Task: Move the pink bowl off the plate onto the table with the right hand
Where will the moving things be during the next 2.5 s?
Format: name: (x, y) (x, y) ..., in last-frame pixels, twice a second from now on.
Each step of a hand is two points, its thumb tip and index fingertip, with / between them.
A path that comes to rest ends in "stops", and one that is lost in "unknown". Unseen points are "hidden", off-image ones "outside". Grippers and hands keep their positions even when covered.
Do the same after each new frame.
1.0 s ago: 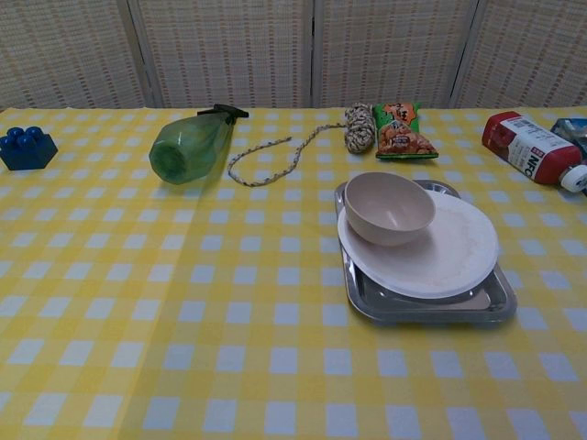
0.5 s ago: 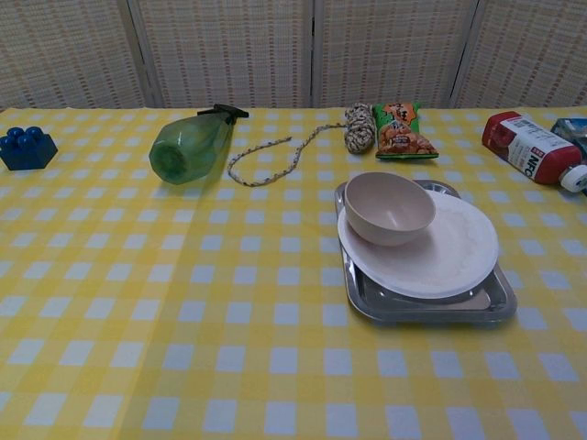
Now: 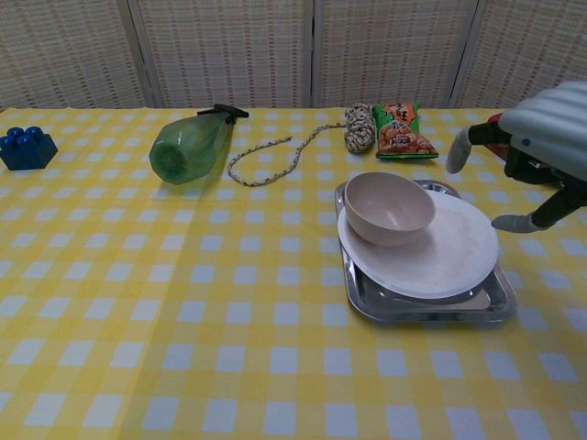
pink bowl: (390, 208) (390, 208) (382, 199) (363, 176) (284, 224) (267, 237)
right hand: (493, 223)/(452, 170) (440, 242)/(410, 201) (412, 240)/(396, 216) (381, 227)/(381, 216) (320, 252)/(302, 235) (336, 246)/(302, 214)

